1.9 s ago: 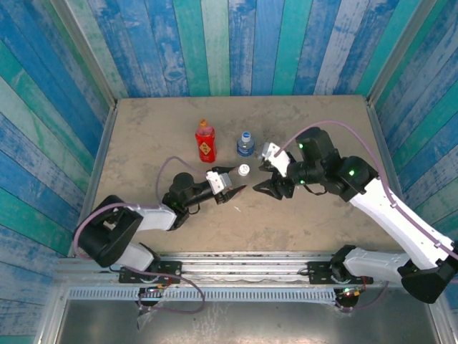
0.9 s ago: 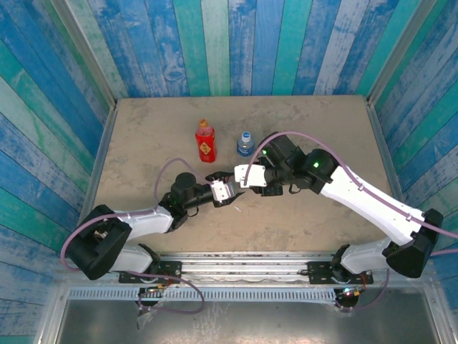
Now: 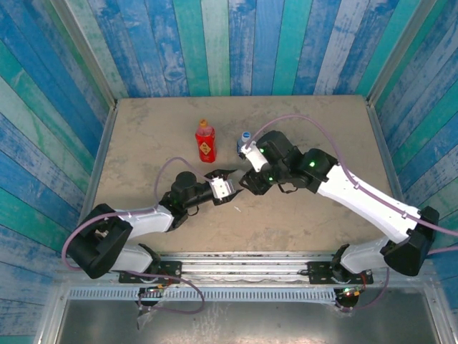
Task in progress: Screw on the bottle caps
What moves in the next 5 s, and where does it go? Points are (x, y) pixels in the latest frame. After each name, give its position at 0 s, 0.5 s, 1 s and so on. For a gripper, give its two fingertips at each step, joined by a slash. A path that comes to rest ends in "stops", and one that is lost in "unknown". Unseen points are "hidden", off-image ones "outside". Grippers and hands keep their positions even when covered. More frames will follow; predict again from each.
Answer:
robot's right gripper: (241, 183)/(251, 173) (255, 192)/(252, 175) (252, 184)/(249, 177) (246, 184)/(248, 176) (244, 179)/(256, 164) (251, 189)/(247, 174) (249, 184)/(249, 176) (241, 182)/(251, 174) (250, 189)/(248, 171) (252, 186)/(249, 179) (246, 181)/(252, 177)

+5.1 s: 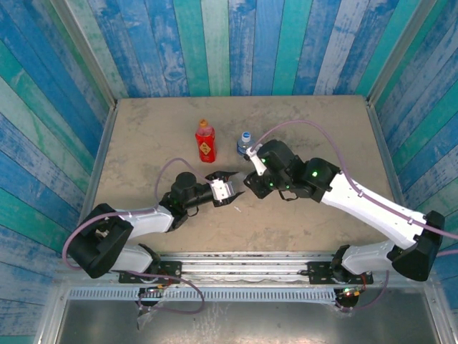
robot's right gripper: (245, 182)/(254, 176) (256, 190)/(255, 172) (253, 186)/(252, 179) (244, 182)/(250, 178) (247, 190)/(251, 173) (254, 186)/(251, 172) (254, 188)/(252, 177) (254, 187)/(253, 179) (251, 185)/(257, 181) (258, 194)/(261, 175) (255, 191)/(254, 178)

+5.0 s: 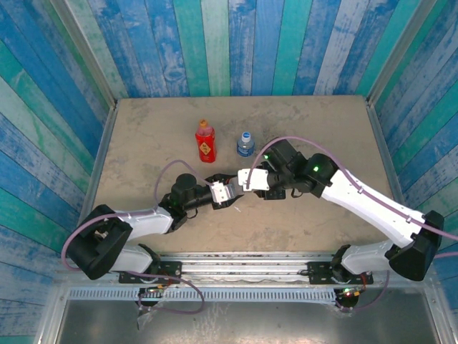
clear bottle with red label: (232, 187) (231, 187) (231, 186) (232, 187) (233, 188) (237, 187) (239, 187) (241, 187) (242, 184) (243, 178) (244, 174)
white bottle cap: hidden hidden (250, 181) (251, 182) (253, 183) (251, 176) hidden (246, 169) (247, 165) (247, 159) (248, 153)
robot's left gripper: (238, 178)/(243, 195) (238, 177)/(243, 195) (237, 177)/(242, 194) (238, 179)/(243, 196) (239, 179)/(244, 197) (240, 177)/(246, 200) (246, 176)/(251, 194) (247, 174)/(252, 191) (249, 174)/(252, 190) (248, 173)/(252, 189) (246, 161)/(254, 174)
robot's right gripper: (255, 191)/(254, 178) (254, 187)/(255, 179) (248, 185)/(257, 180) (251, 185)/(260, 169) (249, 187)/(255, 178) (249, 179)/(252, 171) (246, 179)/(249, 172) (249, 178)/(255, 166) (246, 175)/(251, 162) (243, 169)/(245, 162) (247, 153)/(253, 150)

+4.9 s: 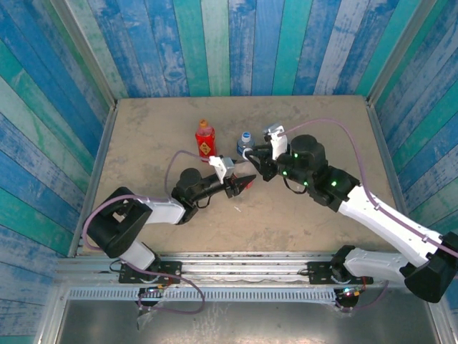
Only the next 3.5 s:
robot's left gripper: (247, 162)/(254, 175) (247, 161)/(255, 174) (248, 161)/(257, 183) (219, 167)/(235, 188) (205, 165)/(224, 181) (176, 153)/(199, 161) (145, 159)/(170, 159) (144, 153)/(167, 152)
robot's right gripper: (246, 154)/(252, 150) (246, 161)/(260, 148) (244, 160)/(249, 154) (244, 151)/(250, 146) (238, 154)/(250, 142) (260, 139)/(284, 122) (310, 160)/(337, 156) (312, 155)/(338, 154)

